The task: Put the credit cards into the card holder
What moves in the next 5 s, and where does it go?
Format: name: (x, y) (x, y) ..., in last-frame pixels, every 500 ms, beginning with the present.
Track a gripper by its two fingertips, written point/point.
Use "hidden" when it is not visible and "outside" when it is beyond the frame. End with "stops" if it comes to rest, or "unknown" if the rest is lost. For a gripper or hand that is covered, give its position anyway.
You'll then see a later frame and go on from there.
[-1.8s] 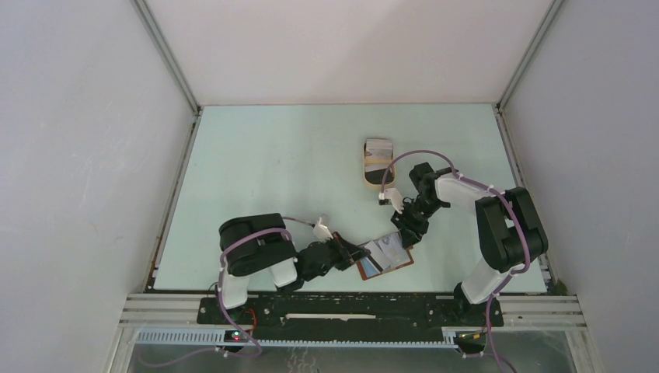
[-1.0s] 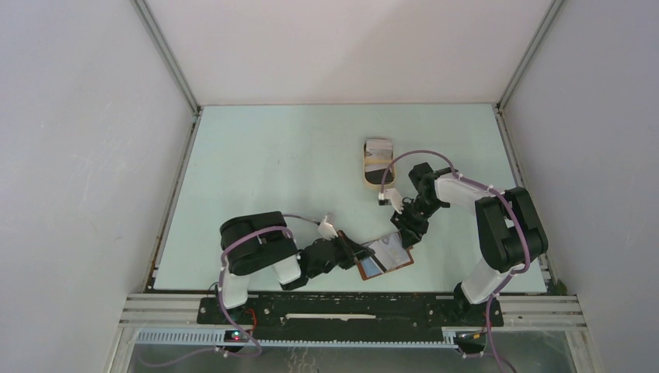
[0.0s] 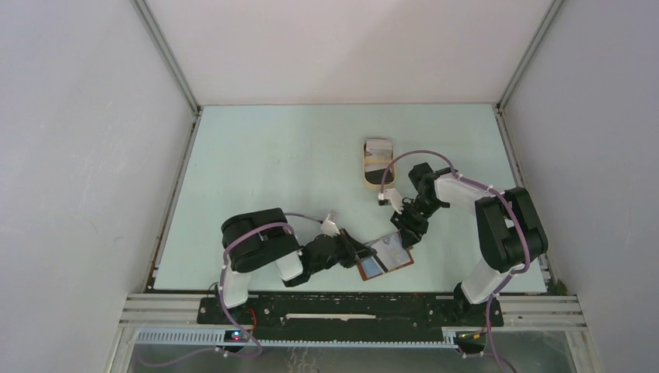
robot's right gripper: (403, 247)/(405, 241) (403, 247)/(405, 241) (403, 248)/(405, 242) (402, 248)/(405, 242) (402, 240)/(404, 233) (397, 245)/(397, 245) (397, 245)/(397, 245) (396, 246)/(396, 246) (396, 246)/(396, 246) (395, 245)/(396, 243) (391, 243)/(391, 241)

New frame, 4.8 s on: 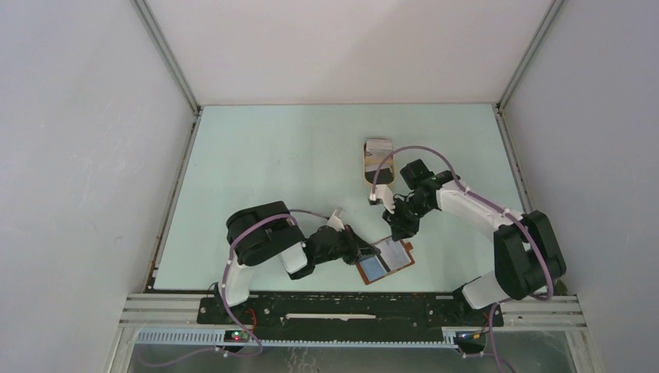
robot's left gripper: (379, 251)/(379, 251) (379, 251)/(380, 251) (380, 251)/(381, 251) (380, 252)/(381, 250) (380, 252)/(383, 249) (379, 251)/(383, 248) (374, 251)/(378, 248) (355, 226)/(361, 229) (310, 220)/(326, 226) stops
robot's right gripper: (393, 240)/(393, 238) (382, 266)/(382, 266) (373, 266)/(373, 266) (377, 262)/(377, 262) (384, 258)/(384, 258) (388, 254)/(388, 254) (395, 248)/(394, 245) (409, 251)/(404, 229) (409, 251)/(403, 234) (408, 250)/(404, 242) (409, 243)/(408, 239)

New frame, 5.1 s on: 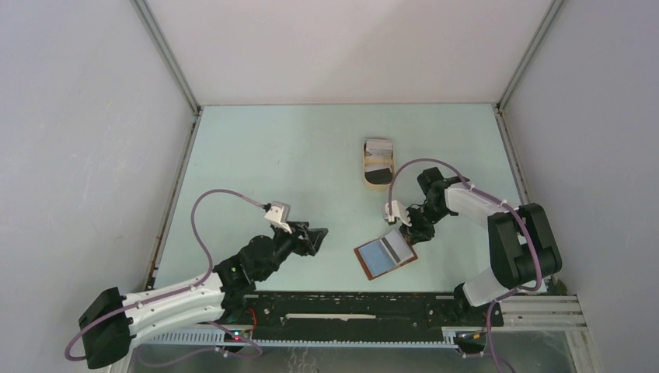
robot's left gripper: (309, 223)/(326, 228) (310, 224)/(326, 230) (312, 226)/(328, 231) (312, 223)/(330, 229) (323, 241)/(338, 239) (333, 259)/(347, 253) (348, 262)/(360, 255) (355, 262)/(365, 255) (366, 260)/(374, 254) (372, 255)/(377, 249) (379, 255)/(386, 249)
robot's right gripper: (409, 243)/(408, 238) (410, 240)/(409, 233) (412, 239)/(411, 224) (404, 231)/(406, 206) (397, 235)/(404, 222) (399, 235)/(406, 230) (397, 238)/(403, 235) (396, 240)/(400, 238) stops

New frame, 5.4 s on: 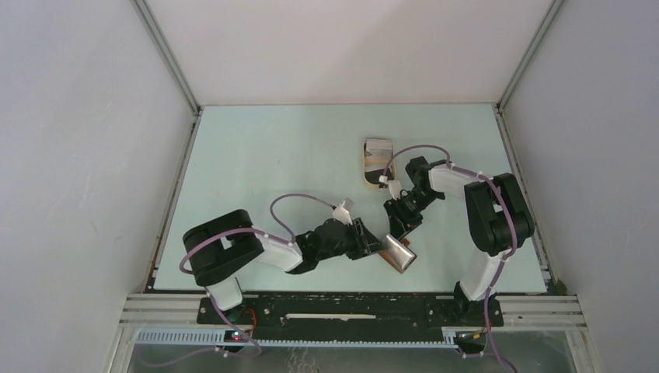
brown leather card holder: (397, 253) (391, 256) (383, 255) (382, 256) (381, 256) (379, 257) (378, 257) (382, 256) (387, 254) (392, 253) (393, 252)
robot's left gripper: (380, 248)/(386, 246) (377, 246)/(377, 246) (362, 246)/(362, 246) (363, 246)/(363, 246) (363, 246)/(363, 246) (363, 245)/(363, 245) (357, 251)/(357, 251) (360, 247)/(360, 247) (371, 245)/(373, 245) (380, 244)/(386, 244) (388, 239)/(397, 238)
robot's right gripper: (391, 242)/(397, 238) (390, 239)/(398, 234) (396, 231)/(402, 221) (406, 256)/(403, 239) (404, 259)/(399, 243) (402, 257)/(399, 248) (401, 250)/(400, 246) (400, 249)/(400, 244) (399, 247)/(399, 244) stops

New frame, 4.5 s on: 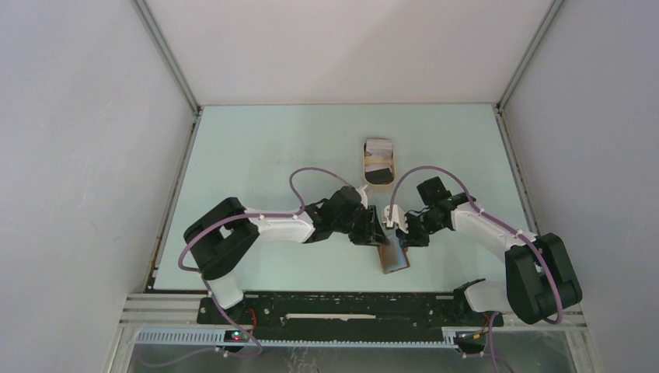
robot's left gripper: (382, 244)/(388, 243) (389, 238)/(398, 237) (391, 242)/(395, 241) (389, 240)/(392, 240) (389, 239)/(391, 239) (387, 237)/(389, 237) (390, 226)/(392, 227) (393, 226)/(393, 226) (394, 236)/(394, 236) stops
robot's right gripper: (401, 245)/(400, 244) (401, 242)/(401, 241) (401, 241)/(401, 240) (404, 238)/(405, 234) (408, 234)/(410, 230) (409, 235)/(411, 230) (410, 233)/(411, 231) (407, 234)/(409, 224) (409, 239)/(412, 233) stops

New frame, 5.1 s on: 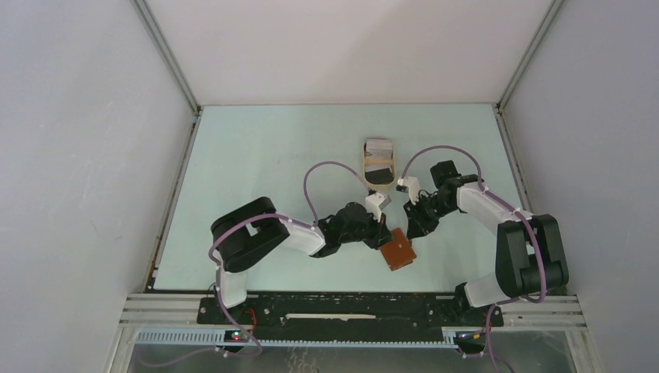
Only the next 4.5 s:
robot's right gripper: (407, 237)/(409, 235) (408, 235)/(408, 235) (406, 231)/(406, 231) (401, 229)/(401, 229) (398, 233)/(398, 233) (395, 239)/(395, 239) stops

